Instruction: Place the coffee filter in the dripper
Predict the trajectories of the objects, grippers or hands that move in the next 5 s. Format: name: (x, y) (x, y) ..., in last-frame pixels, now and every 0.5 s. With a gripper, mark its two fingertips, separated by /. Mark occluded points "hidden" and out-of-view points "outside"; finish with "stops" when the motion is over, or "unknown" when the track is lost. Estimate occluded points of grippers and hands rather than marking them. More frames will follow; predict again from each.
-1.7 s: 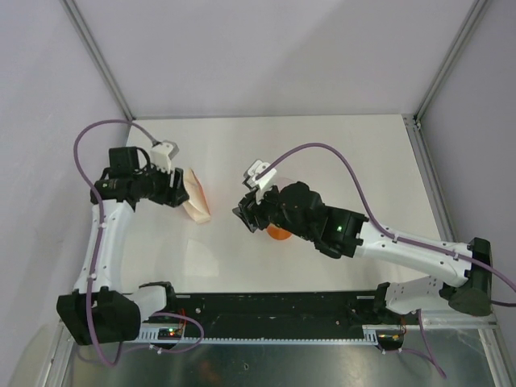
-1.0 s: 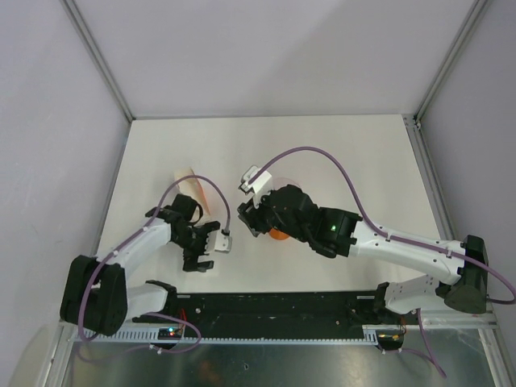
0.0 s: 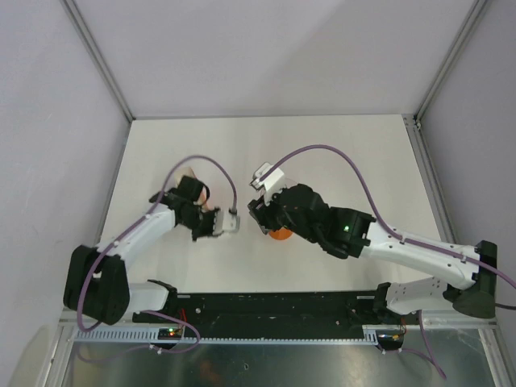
white paper coffee filter: (203, 238) (213, 213) (223, 195) (237, 200) (250, 206) (270, 242) (268, 254) (267, 251) (266, 245) (264, 242) (261, 240)
robot's left gripper: (217, 237)/(217, 237) (226, 182)/(226, 182) (229, 190)/(229, 190) (229, 194)/(229, 194) (224, 171)/(230, 200) (241, 199)/(238, 225) (257, 240)/(252, 252) (260, 250)/(260, 251) (260, 249)/(260, 249) (260, 233)/(257, 245) (262, 228)/(258, 240)
robot's right gripper: (251, 211)/(264, 198) (256, 205)/(270, 190) (239, 199)/(245, 187) (235, 187)/(236, 186) (258, 204)/(258, 204) (278, 238)/(278, 238) (277, 251)/(277, 251) (276, 245)/(276, 245) (274, 240)/(274, 240) stops

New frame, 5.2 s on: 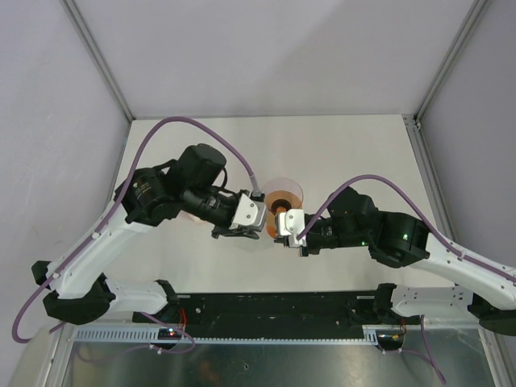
white paper coffee filter: (260, 240) (260, 241) (260, 241) (263, 242) (266, 243) (267, 247) (267, 248) (266, 245) (267, 243) (262, 238) (265, 229)
robot's left gripper: (261, 233)/(259, 237) (260, 240)/(259, 242) (260, 242)/(260, 242) (263, 235)/(263, 235) (262, 243)/(262, 243) (264, 243)/(263, 247) (267, 239)/(267, 243) (267, 234)/(267, 236) (268, 231)/(268, 235) (267, 226)/(268, 236) (265, 217)/(266, 232)
robot's right gripper: (274, 239)/(274, 239) (275, 240)/(275, 240) (276, 240)/(276, 240) (277, 240)/(277, 240) (277, 239)/(277, 239) (279, 234)/(279, 234) (280, 227)/(280, 227) (279, 224)/(279, 224) (279, 220)/(279, 220) (278, 215)/(278, 215) (277, 217)/(277, 217)

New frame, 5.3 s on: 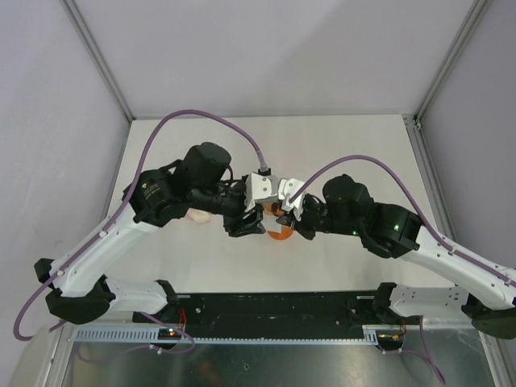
white paper coffee filter: (267, 225) (267, 236) (264, 228) (268, 215) (274, 213) (280, 222) (279, 239) stops
robot's left gripper: (264, 211)/(265, 230) (262, 219)/(261, 234) (261, 228)/(261, 228) (266, 204)/(266, 204) (270, 205)/(270, 205) (264, 198)/(265, 224) (265, 218)/(264, 225) (262, 229)/(260, 238) (265, 229)/(263, 235) (265, 232)/(265, 232) (268, 224)/(268, 224)
robot's right gripper: (277, 219)/(277, 219) (275, 230)/(275, 230) (277, 229)/(279, 215) (289, 219)/(296, 185) (275, 210)/(275, 206) (287, 225)/(287, 225) (283, 241)/(283, 241) stops

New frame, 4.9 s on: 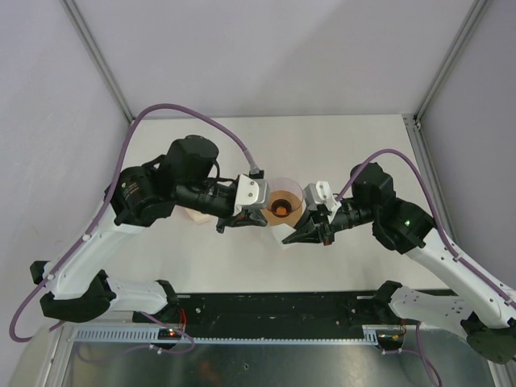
white paper coffee filter: (278, 237) (277, 238) (277, 237) (278, 235) (279, 233) (282, 222) (279, 217) (281, 222) stops
robot's left gripper: (267, 224)/(267, 224) (269, 226)/(269, 226) (270, 234)/(270, 234) (270, 236)/(270, 237) (274, 221)/(273, 227) (274, 230)/(274, 230) (272, 217)/(272, 217) (273, 216)/(273, 223) (274, 217)/(274, 230) (271, 209)/(271, 226) (262, 210)/(261, 223)
robot's right gripper: (282, 240)/(282, 240) (282, 240)/(282, 240) (282, 236)/(282, 236) (282, 233)/(282, 233) (281, 233)/(281, 233) (284, 218)/(284, 218) (282, 217)/(282, 217) (283, 218)/(283, 218) (283, 216)/(283, 216) (283, 216)/(283, 216) (283, 221)/(283, 221)

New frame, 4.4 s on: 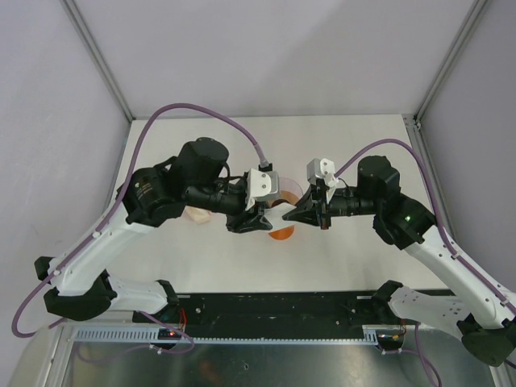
robot's left gripper: (272, 213)/(273, 227) (261, 208)/(261, 224) (268, 216)/(267, 221) (266, 210)/(266, 213) (267, 214)/(267, 220) (270, 216)/(270, 218) (271, 216)/(271, 219) (271, 218)/(271, 219) (270, 217)/(270, 219) (271, 217)/(270, 219) (273, 211)/(272, 215)

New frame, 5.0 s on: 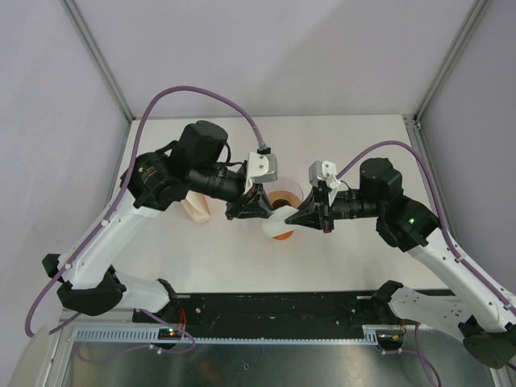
white paper coffee filter: (279, 222) (280, 221) (275, 208) (263, 176) (251, 144) (246, 130) (247, 131) (248, 134) (250, 138) (251, 142) (252, 146)
robot's left gripper: (273, 211)/(273, 216) (276, 208)/(276, 215) (277, 215)/(277, 219) (273, 201)/(273, 201) (244, 131)/(244, 131) (244, 131)/(244, 131) (246, 132)/(246, 132) (248, 136)/(248, 136) (244, 136)/(244, 136) (239, 136)/(239, 136) (246, 142)/(246, 142)
robot's right gripper: (285, 220)/(285, 220) (284, 218)/(284, 218) (285, 220)/(285, 220) (284, 210)/(290, 190) (276, 171)/(296, 157) (248, 154)/(260, 148) (244, 147)/(251, 143) (247, 144)/(247, 143) (253, 142)/(253, 142) (262, 140)/(263, 139) (254, 143)/(263, 139)

